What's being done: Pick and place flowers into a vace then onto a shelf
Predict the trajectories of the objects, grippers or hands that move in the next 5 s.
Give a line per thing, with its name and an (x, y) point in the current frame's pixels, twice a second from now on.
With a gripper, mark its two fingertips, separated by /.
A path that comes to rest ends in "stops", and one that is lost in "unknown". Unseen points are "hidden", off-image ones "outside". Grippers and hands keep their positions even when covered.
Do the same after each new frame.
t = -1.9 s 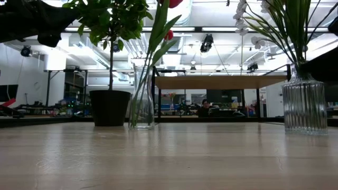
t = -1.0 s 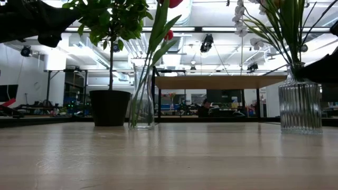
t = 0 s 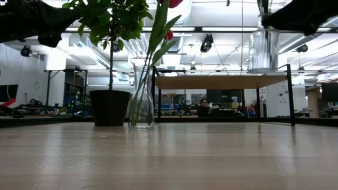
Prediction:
ribbed glass vase with yellow and white flowers: (264, 22) (255, 26) (247, 30) (244, 37) (241, 43) (240, 46) stops
robot's left gripper: (76, 17)/(76, 17) (76, 17)/(76, 17) (76, 17)/(76, 17) (76, 17)/(76, 17) (76, 17)/(76, 17) (76, 17)/(76, 17) (76, 17)/(76, 17) (79, 21)/(78, 21) (81, 27)/(81, 27) (85, 24)/(82, 17) (99, 29)/(95, 19)
robot's right gripper: (263, 24)/(264, 27) (253, 12)/(256, 14) (245, 35)/(248, 36) (239, 46)/(243, 47) (237, 52)/(241, 53) (237, 48)/(245, 51) (250, 25)/(245, 37) (281, 13)/(267, 24) (291, 17)/(279, 24) (290, 21)/(280, 27) (289, 23)/(280, 29)

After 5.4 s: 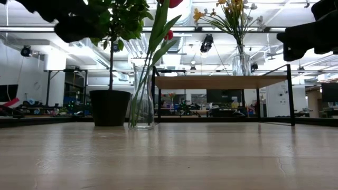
smooth glass vase with tulips: (146, 71) (146, 71) (146, 71) (146, 71) (149, 75) (164, 92) (179, 109) (188, 119) stops
robot's left gripper: (99, 31)/(93, 16) (93, 42)/(93, 29) (109, 68)/(116, 65) (118, 73)/(130, 71) (133, 79)/(148, 78) (151, 75)/(166, 79) (146, 97)/(149, 98) (164, 89)/(166, 91) (157, 83)/(158, 90) (158, 90)/(157, 97) (161, 109)/(157, 118)

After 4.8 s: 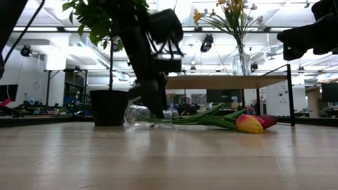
smooth glass vase with tulips: (188, 119) (185, 119) (185, 119) (193, 117) (189, 102) (189, 72) (189, 41) (197, 23) (201, 14) (197, 14) (193, 13)
robot's left gripper: (161, 101)/(158, 109) (161, 118)/(157, 127) (163, 118)/(160, 124) (173, 110)/(171, 114) (173, 98)/(173, 101) (170, 67)/(171, 67) (180, 43)/(181, 41) (175, 22)/(181, 17) (198, 6)/(208, 3) (186, 4)/(196, 0) (176, 13)/(185, 8)
robot's right gripper: (281, 35)/(277, 37) (281, 35)/(278, 37) (281, 35)/(278, 37) (281, 35)/(278, 37) (285, 17)/(281, 21) (285, 17)/(281, 20) (285, 18)/(281, 21) stops

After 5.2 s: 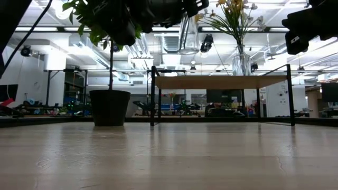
smooth glass vase with tulips: (191, 13) (184, 30) (180, 39) stops
robot's left gripper: (176, 13)/(185, 9) (169, 30)/(178, 26) (168, 40)/(177, 38) (166, 46)/(178, 43) (169, 42)/(184, 40) (164, 36)/(179, 36) (158, 32)/(173, 31) (162, 26)/(177, 24) (174, 19)/(188, 15) (186, 25)/(198, 21) (177, 31)/(178, 25)

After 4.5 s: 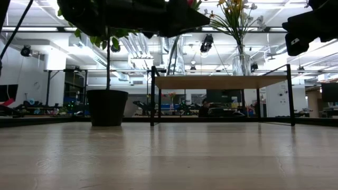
robot's left gripper: (186, 25)/(198, 21) (177, 31)/(178, 25) (114, 21)/(114, 21) (90, 31)/(90, 31) (84, 34)/(84, 34) (81, 38)/(81, 38) (81, 42)/(81, 42) (80, 39)/(80, 39) (80, 47)/(80, 47) stops
robot's right gripper: (287, 23)/(283, 26) (287, 24)/(283, 27) (287, 24)/(283, 27) (287, 24)/(283, 27) (286, 26)/(282, 28) (276, 29)/(273, 31) (265, 44)/(264, 46) stops

